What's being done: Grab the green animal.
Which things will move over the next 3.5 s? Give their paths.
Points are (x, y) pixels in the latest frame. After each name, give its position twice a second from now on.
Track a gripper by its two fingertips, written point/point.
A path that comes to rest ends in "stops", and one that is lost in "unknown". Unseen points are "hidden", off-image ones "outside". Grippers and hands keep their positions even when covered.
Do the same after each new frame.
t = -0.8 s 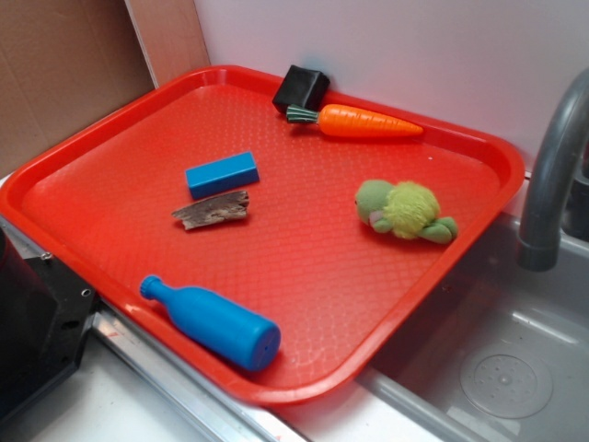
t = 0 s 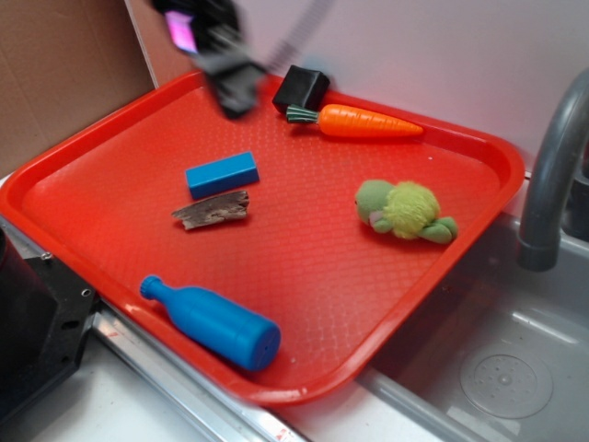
green plush turtle: (405, 211) (405, 211) (405, 211) (405, 211) (405, 211) (403, 211) (284, 129) (170, 52)
robot's right gripper: (199, 50)/(232, 94) (381, 97)/(374, 152) (392, 91)/(366, 141) (394, 151)/(374, 197) (432, 190)/(404, 243) (437, 213)/(413, 261) (328, 150)/(323, 183) (185, 52)/(203, 73)

